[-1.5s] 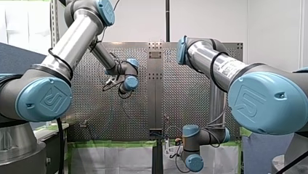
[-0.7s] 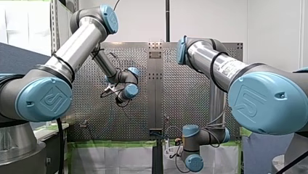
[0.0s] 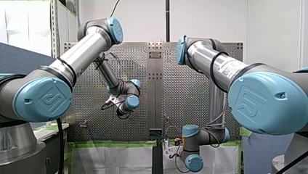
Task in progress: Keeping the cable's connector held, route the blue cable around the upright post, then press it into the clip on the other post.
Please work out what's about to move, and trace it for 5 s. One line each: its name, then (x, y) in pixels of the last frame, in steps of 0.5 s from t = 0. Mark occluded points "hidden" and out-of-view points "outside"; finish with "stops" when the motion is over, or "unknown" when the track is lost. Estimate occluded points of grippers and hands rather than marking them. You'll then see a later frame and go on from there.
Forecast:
robot's left gripper: (121, 112) (123, 114) (124, 122) (129, 124) (132, 133) (138, 135) (142, 134) (141, 133) (141, 133) (142, 132) (145, 128)
robot's right gripper: (179, 144) (175, 143) (173, 143) (170, 142) (168, 142) (168, 141) (168, 140) (168, 140) (170, 140) (179, 140) (184, 137)

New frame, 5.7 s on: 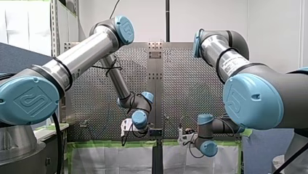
thin blue cable: (132, 122) (135, 121) (137, 120) (139, 119) (139, 118) (139, 117) (139, 116) (139, 115) stops
robot's left gripper: (145, 130) (150, 128) (156, 128) (157, 124) (157, 124) (157, 120) (156, 120) (156, 121) (158, 117) (156, 118) (154, 117)
robot's right gripper: (190, 134) (193, 133) (198, 129) (201, 128) (201, 126) (200, 125) (200, 124) (200, 124) (200, 121) (200, 118) (201, 115)

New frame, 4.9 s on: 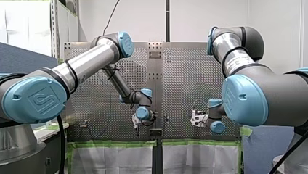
robot's left gripper: (155, 117) (153, 117) (155, 117) (154, 118) (156, 115) (160, 114) (161, 116) (166, 117) (167, 118) stops

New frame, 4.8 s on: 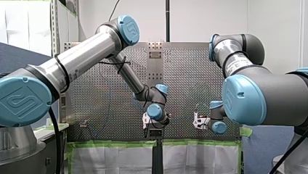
robot's left gripper: (167, 121) (167, 121) (167, 121) (166, 113) (161, 109) (157, 102) (150, 95) (145, 92) (141, 91) stops

